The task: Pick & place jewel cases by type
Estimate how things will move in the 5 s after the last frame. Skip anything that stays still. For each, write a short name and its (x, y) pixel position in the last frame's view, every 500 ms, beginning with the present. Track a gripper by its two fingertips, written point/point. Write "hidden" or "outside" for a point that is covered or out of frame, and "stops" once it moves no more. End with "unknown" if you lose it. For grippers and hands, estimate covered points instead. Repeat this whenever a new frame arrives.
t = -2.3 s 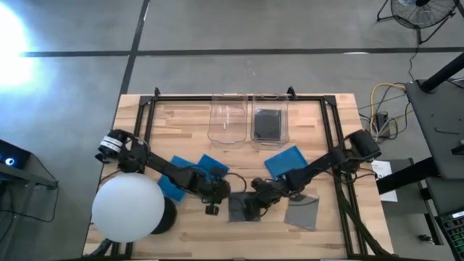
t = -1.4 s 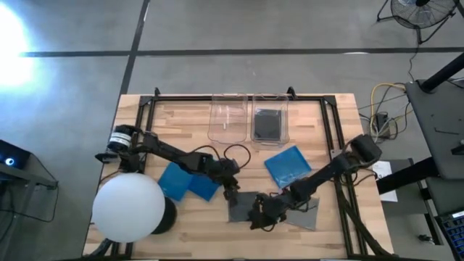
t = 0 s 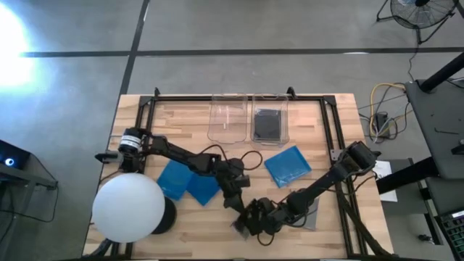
dark gray jewel case: (246, 218) (244, 215) (253, 187) (267, 146) (274, 117) (270, 123) stops
dark gray jewel case: (302, 212) (302, 212) (302, 212) (302, 212) (302, 212) (302, 212) (302, 212) (302, 211) (302, 211) (302, 210) (276, 205)
robot's left gripper: (244, 211)/(244, 213) (243, 208)/(244, 211) (246, 197)/(246, 197) (261, 125)/(261, 125) (269, 112)/(269, 112) (257, 115)/(261, 116) (249, 122)/(251, 127) (229, 158)/(231, 163) (211, 167)/(213, 171) (212, 173)/(214, 177) (226, 181)/(227, 185)
robot's right gripper: (250, 225)/(257, 223) (247, 222)/(255, 220) (256, 215)/(263, 212) (284, 200)/(291, 199) (284, 198)/(291, 196) (286, 198)/(293, 197) (291, 201)/(298, 199) (299, 222)/(306, 219) (306, 232)/(314, 229) (303, 231)/(311, 227) (265, 224)/(270, 222)

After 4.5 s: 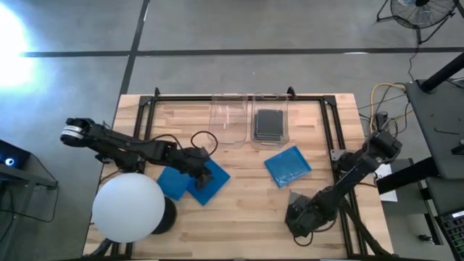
dark gray jewel case: (302, 210) (276, 205) (276, 207) (276, 207) (268, 205) (261, 204) (259, 206) (266, 181) (277, 131) (273, 121) (268, 128)
robot's left gripper: (212, 173)/(214, 177) (226, 181)/(227, 185) (236, 194)/(236, 198) (247, 211)/(246, 216) (246, 215)/(246, 219) (243, 215)/(243, 220) (242, 212)/(242, 217) (229, 190)/(230, 196) (220, 169)/(222, 173) stops
robot's right gripper: (303, 231)/(311, 227) (265, 224)/(270, 222) (291, 207)/(298, 204) (290, 210)/(296, 207) (275, 216)/(280, 213) (261, 207)/(266, 205) (265, 215)/(268, 213) (271, 204)/(271, 204) (283, 140)/(283, 140) (274, 128)/(274, 128) (295, 131)/(301, 130)

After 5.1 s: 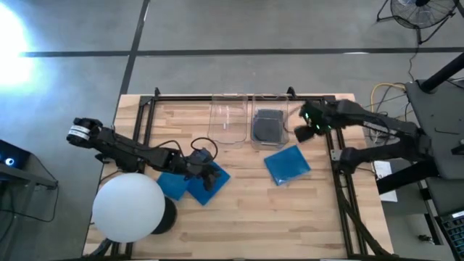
blue disc case: (287, 165) (287, 165) (287, 165) (278, 169) (268, 174) (261, 177) (264, 186) (266, 195) (263, 196) (255, 188) (255, 186)
robot's left gripper: (219, 169)/(222, 173) (235, 175)/(237, 180) (237, 178)/(239, 183) (222, 179)/(223, 184) (236, 170)/(238, 175) (237, 160)/(238, 165) (242, 162)/(244, 167) (253, 179)/(254, 184) (246, 196)/(246, 200) (238, 199)/(238, 203) (240, 185)/(241, 190)
robot's right gripper: (305, 134)/(312, 132) (305, 156)/(312, 155) (293, 168)/(299, 167) (268, 184)/(271, 183) (270, 186)/(274, 186) (255, 188)/(258, 186) (261, 211)/(263, 209) (279, 206)/(284, 207) (268, 202)/(276, 203) (257, 190)/(263, 190) (257, 202)/(260, 201)

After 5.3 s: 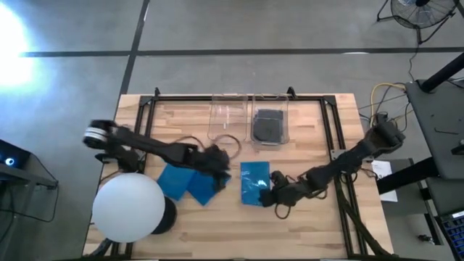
blue disc case: (255, 183) (246, 113) (240, 118) (233, 122) stops
blue disc case: (177, 178) (177, 178) (177, 178) (177, 178) (189, 178) (209, 180) (221, 181) (226, 185) (227, 182) stops
blue disc case: (206, 181) (206, 181) (206, 181) (206, 181) (207, 182) (209, 183) (210, 184) (210, 186) (208, 191) stops
robot's left gripper: (230, 171)/(231, 177) (205, 152)/(207, 157) (195, 160)/(198, 164) (200, 165)/(202, 170) (193, 171)/(196, 175) (226, 179)/(228, 182) (218, 161)/(220, 167) (208, 171)/(210, 176) (208, 179)/(210, 184) (205, 168)/(207, 173) (213, 176)/(215, 181)
robot's right gripper: (258, 199)/(259, 199) (247, 131)/(247, 131) (225, 125)/(230, 126) (249, 178)/(256, 173) (242, 185)/(248, 183) (241, 189)/(248, 187) (239, 196)/(246, 197) (230, 189)/(237, 192) (234, 181)/(239, 182) (247, 175)/(248, 175) (240, 186)/(247, 186)

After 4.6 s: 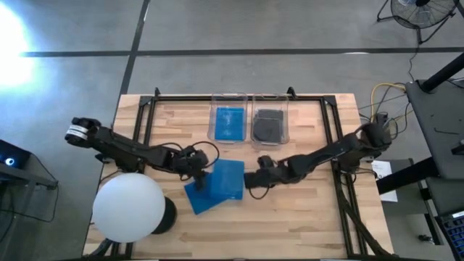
blue disc case: (228, 179) (229, 181) (230, 182) (229, 174) (235, 148) (226, 120) (229, 124) stops
blue disc case: (207, 192) (207, 193) (207, 194) (207, 193) (207, 193) (207, 193) (207, 193) (207, 193) (209, 191) (214, 187) (218, 186)
robot's left gripper: (207, 168)/(209, 173) (214, 179)/(216, 184) (213, 181)/(214, 186) (212, 177)/(214, 182) (200, 162)/(203, 167) (197, 166)/(200, 170) (194, 169)/(196, 174) (194, 177)/(195, 181) (195, 177)/(197, 181) (202, 187)/(203, 191) (204, 184)/(206, 188)
robot's right gripper: (250, 180)/(251, 179) (236, 187)/(244, 187) (237, 182)/(243, 181) (235, 177)/(236, 177) (249, 128)/(250, 129) (229, 110)/(231, 111) (236, 97)/(237, 97) (237, 172)/(238, 170) (217, 209)/(219, 208) (228, 184)/(234, 182) (230, 186)/(238, 183)

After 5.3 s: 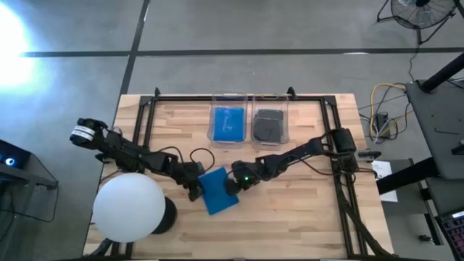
blue disc case: (218, 191) (215, 187) (213, 184) (210, 181) (209, 181) (213, 177) (215, 177) (213, 179) (215, 179) (219, 177) (223, 170)
robot's left gripper: (202, 189)/(204, 193) (214, 184)/(215, 188) (198, 166)/(201, 171) (191, 176)/(194, 179) (190, 177)/(192, 181) (192, 177)/(194, 182) (198, 176)/(201, 179) (197, 179)/(200, 183) (201, 182)/(204, 186) (204, 181)/(206, 184) (197, 172)/(199, 176)
robot's right gripper: (226, 192)/(233, 189) (218, 190)/(223, 187) (223, 187)/(229, 185) (221, 185)/(228, 184) (214, 182)/(220, 180) (209, 177)/(214, 174) (228, 181)/(235, 177) (219, 190)/(226, 186) (212, 175)/(219, 174) (216, 186)/(220, 184) (228, 166)/(228, 166)

